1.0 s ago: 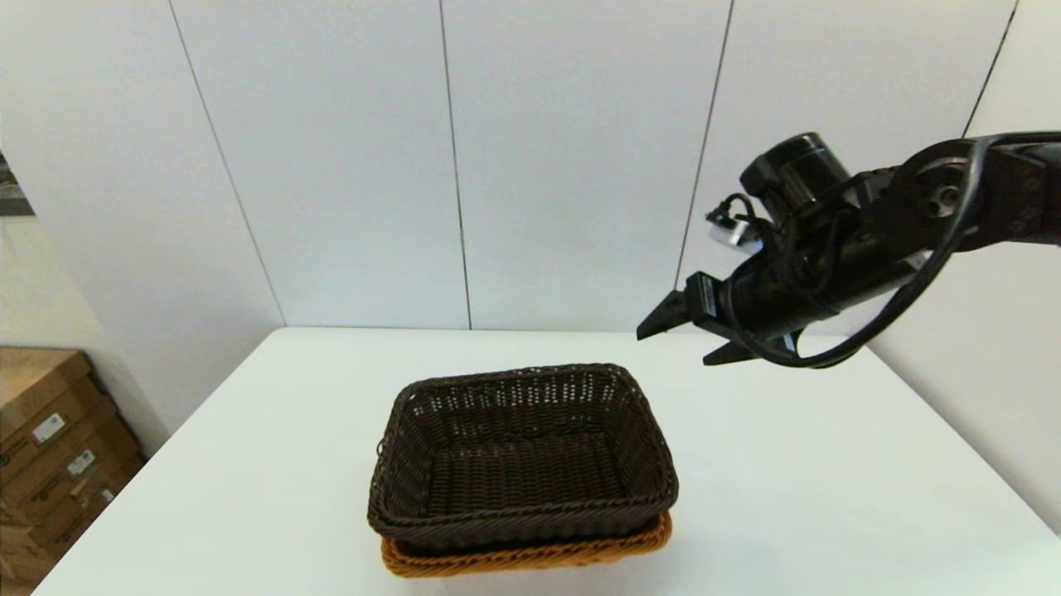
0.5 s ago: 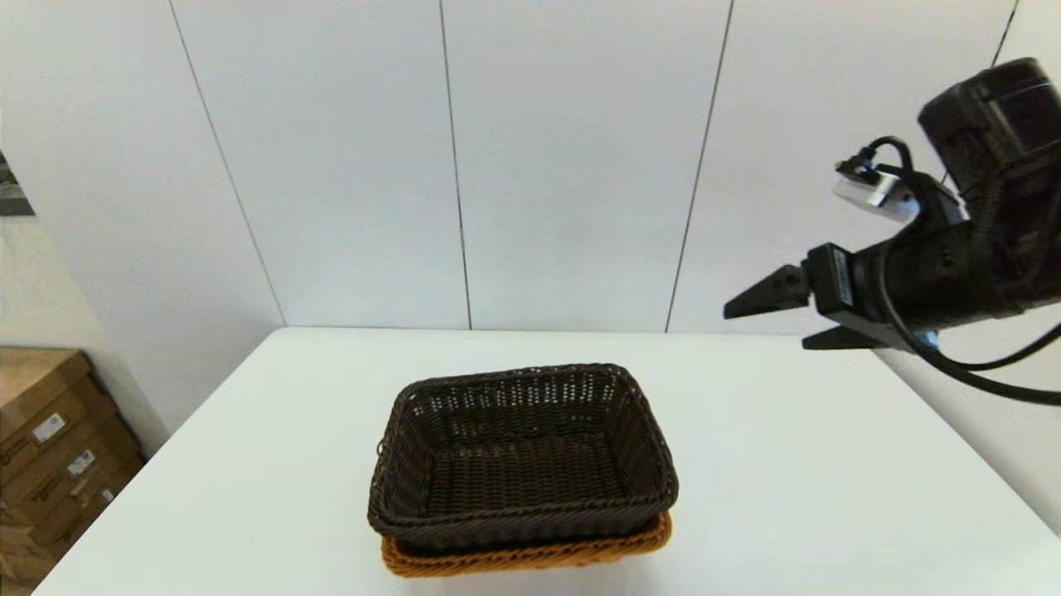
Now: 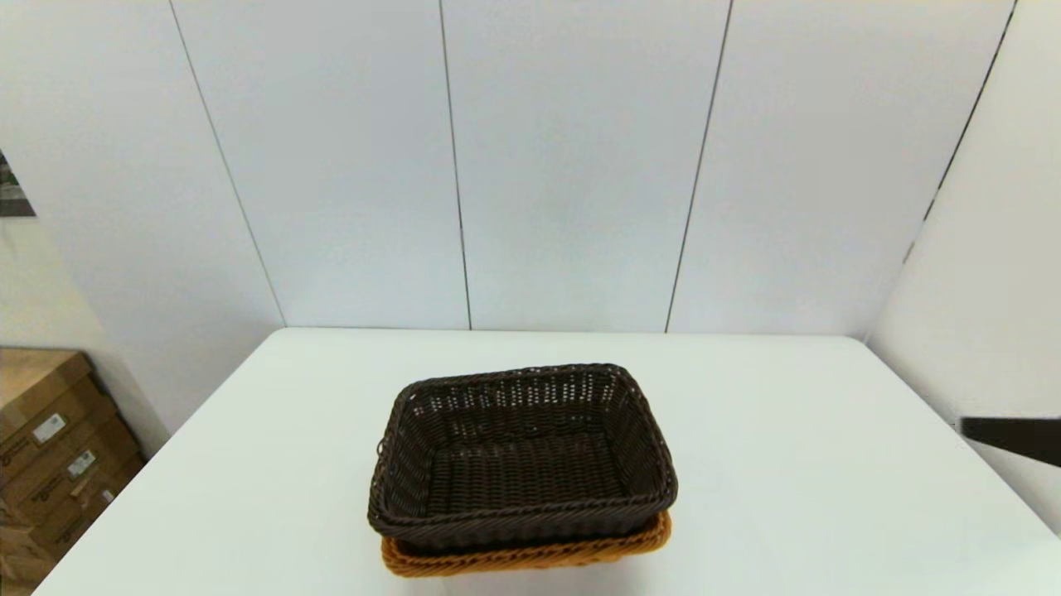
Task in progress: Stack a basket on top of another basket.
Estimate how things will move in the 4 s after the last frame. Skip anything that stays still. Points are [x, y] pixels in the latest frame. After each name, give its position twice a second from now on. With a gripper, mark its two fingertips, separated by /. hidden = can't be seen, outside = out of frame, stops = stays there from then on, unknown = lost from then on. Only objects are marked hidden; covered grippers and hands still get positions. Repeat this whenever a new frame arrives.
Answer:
robot's right gripper: [969, 421]/outside outside outside outside outside outside outside stops

